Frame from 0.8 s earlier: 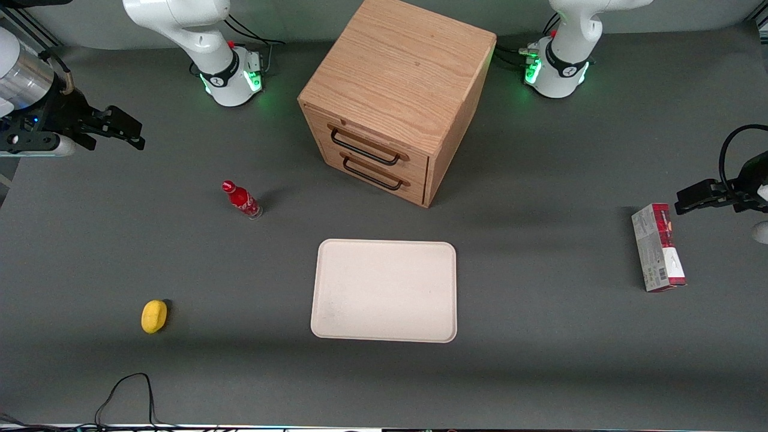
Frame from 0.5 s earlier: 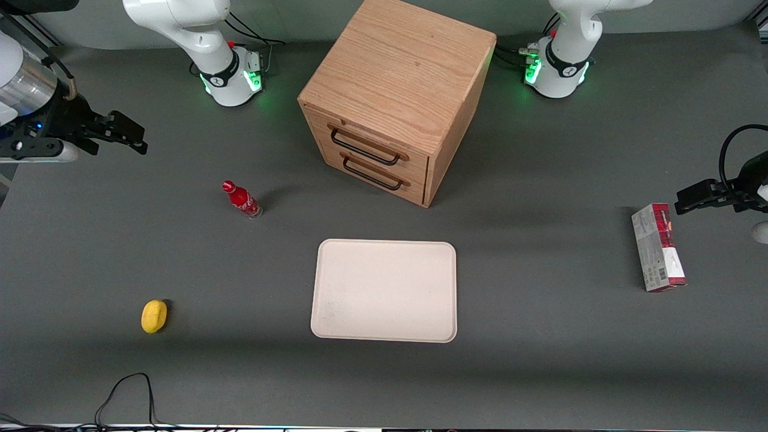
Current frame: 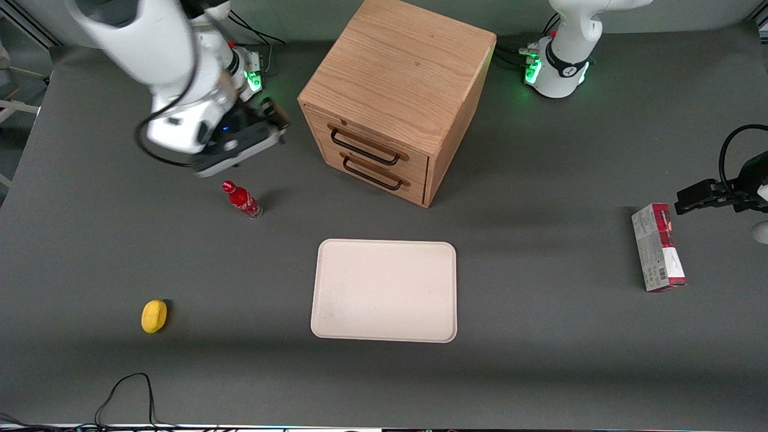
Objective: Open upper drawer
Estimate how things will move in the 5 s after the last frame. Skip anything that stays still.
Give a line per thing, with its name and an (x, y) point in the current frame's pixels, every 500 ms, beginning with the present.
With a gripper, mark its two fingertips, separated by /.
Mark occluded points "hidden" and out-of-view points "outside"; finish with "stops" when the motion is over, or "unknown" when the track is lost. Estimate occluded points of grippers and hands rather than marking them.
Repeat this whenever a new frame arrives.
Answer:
wooden upper drawer with black handle: (389, 107) (389, 107) (389, 107) (389, 107) (383, 117) (370, 139) (352, 170) (348, 176) (345, 182) stops
gripper: (235, 163)/(278, 142) (303, 149)/(330, 113) (331, 170)/(351, 135) (343, 178)/(361, 144) (340, 191)/(358, 159) (323, 230)/(340, 196) (296, 265)/(315, 230) (275, 283)/(298, 247) (197, 284)/(235, 251) (128, 194)/(175, 184) (110, 153)/(156, 146)

